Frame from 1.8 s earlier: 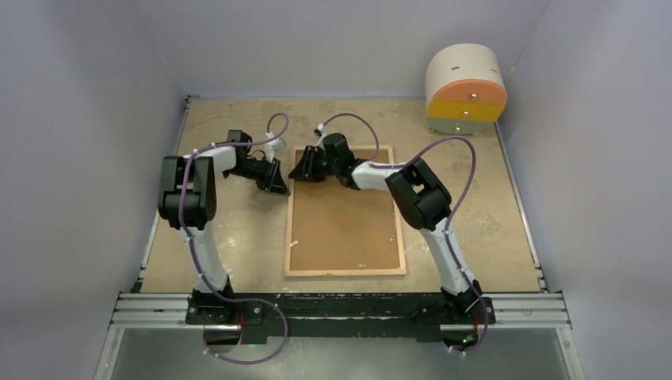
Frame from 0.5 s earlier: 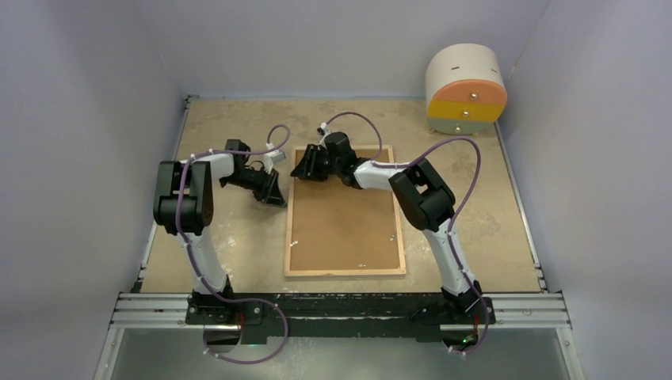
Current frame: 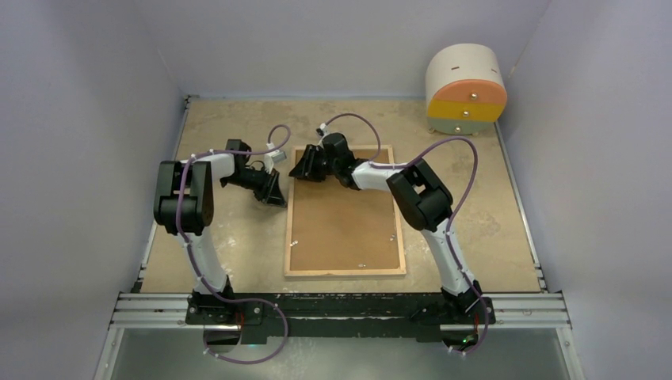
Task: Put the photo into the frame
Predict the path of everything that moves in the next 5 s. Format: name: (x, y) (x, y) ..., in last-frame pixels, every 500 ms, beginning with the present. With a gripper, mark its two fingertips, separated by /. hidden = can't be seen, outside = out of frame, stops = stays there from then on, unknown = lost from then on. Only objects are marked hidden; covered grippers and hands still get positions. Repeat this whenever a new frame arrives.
robot's left gripper: (286, 202)/(287, 204) (286, 203)/(288, 204) (283, 208)/(285, 210) (290, 216)/(292, 218) (296, 235)/(299, 244) (255, 186)/(262, 197) (258, 208)/(259, 209) stops
robot's right gripper: (291, 175)/(297, 177) (292, 174)/(302, 178) (381, 142)/(401, 157) (370, 142)/(388, 155) (293, 138)/(314, 143) (294, 146)/(316, 150) (277, 206)/(292, 206) (268, 207)/(282, 208) (258, 207)/(270, 208) stops

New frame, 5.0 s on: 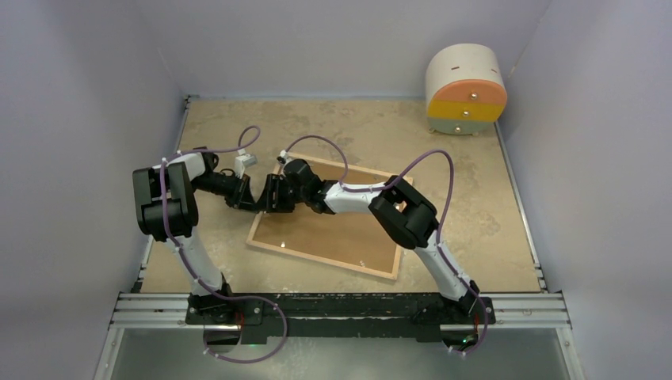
picture frame with photo: (334, 212) (334, 212) (334, 212) (332, 208) (326, 203) (322, 206) (317, 209) (328, 209) (336, 210) stops
robot's left gripper: (259, 209)/(260, 210) (258, 209)/(258, 210) (252, 215)/(253, 215) (261, 220)/(261, 221) (278, 255)/(278, 259) (244, 178)/(248, 184) (227, 192)/(231, 196) (256, 200)/(259, 204) (277, 214)/(279, 217) (279, 220)/(280, 222) (280, 222)/(281, 222)
robot's right gripper: (255, 209)/(266, 211) (300, 175)/(321, 181) (390, 192)/(414, 206) (376, 172)/(399, 183) (334, 140)/(357, 146) (344, 147)/(369, 152) (367, 212)/(392, 220) (361, 202)/(381, 216) (377, 183)/(397, 196) (325, 206)/(343, 209) (283, 224)/(298, 224)

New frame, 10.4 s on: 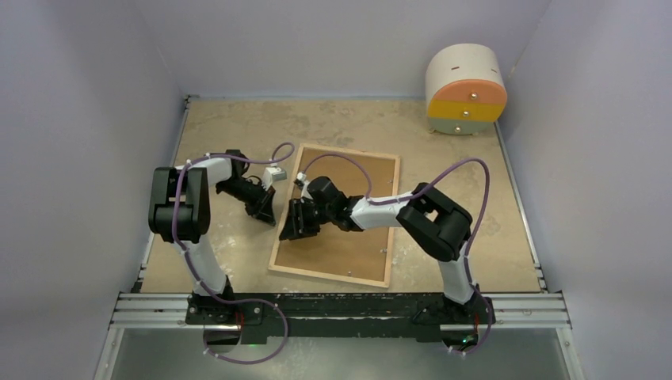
robot's left gripper: (275, 222)/(275, 223) (275, 222)/(275, 223) (275, 223)/(275, 223) (270, 187)/(274, 191) (286, 193)/(288, 194) stops
robot's right gripper: (281, 237)/(289, 237) (278, 241)/(285, 241) (276, 240)/(283, 240) (299, 185)/(308, 188) (305, 174)/(313, 177) (301, 171)/(308, 173) (297, 171)/(304, 174) (296, 170)/(303, 173) (297, 170)/(304, 173) (336, 151)/(345, 156) (332, 153)/(341, 158)

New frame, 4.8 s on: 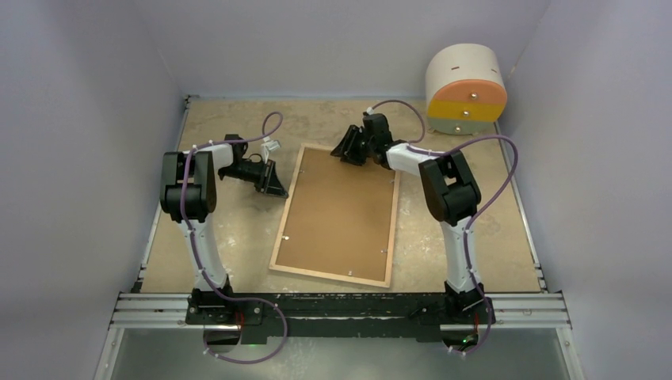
robot's left gripper: (288, 194)/(288, 194) (288, 194)/(288, 194) (288, 194)/(288, 194) (288, 194)/(288, 194) (288, 194)/(288, 194) (288, 194)/(288, 195) (288, 195)/(288, 195) (277, 208)/(278, 209) (285, 214)/(286, 215) (297, 219)/(298, 220) (239, 173)/(258, 188)
robot's right gripper: (333, 154)/(342, 158) (332, 152)/(339, 156) (331, 150)/(337, 154) (331, 149)/(336, 153) (335, 151)/(342, 157) (331, 150)/(336, 154) (330, 149)/(337, 155) (362, 171)/(384, 183) (374, 195)/(397, 206) (376, 172)/(400, 183) (306, 178)/(334, 176)

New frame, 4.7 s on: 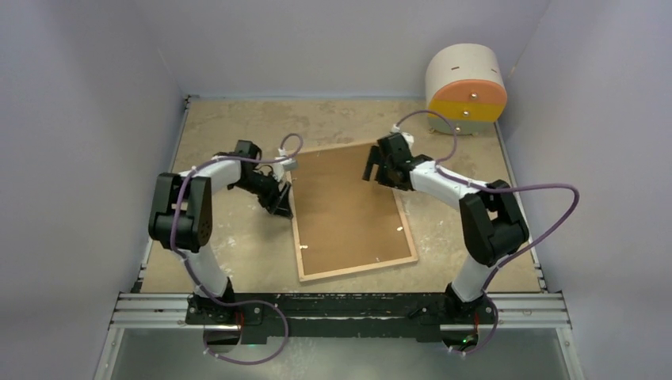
picture frame with photo: (345, 207) (345, 207) (345, 207) (345, 207) (337, 204) (294, 196) (258, 182) (261, 182) (297, 183) (298, 193) (303, 204)
robot's left gripper: (285, 207)/(292, 215) (218, 165)/(242, 181) (217, 176)/(242, 188) (218, 179)/(244, 191) (223, 188)/(248, 199) (181, 175)/(209, 183) (203, 174)/(224, 185) (246, 161)/(261, 176) (243, 162)/(260, 177) (212, 203)/(229, 213) (231, 206)/(245, 218)
robot's right gripper: (367, 177)/(392, 183) (289, 203)/(314, 197) (285, 221)/(303, 214) (289, 220)/(300, 216) (288, 217)/(288, 217) (250, 197)/(251, 196) (265, 142)/(265, 142) (293, 148)/(303, 156) (305, 144)/(318, 160) (314, 160)/(327, 172) (337, 192)/(351, 203)

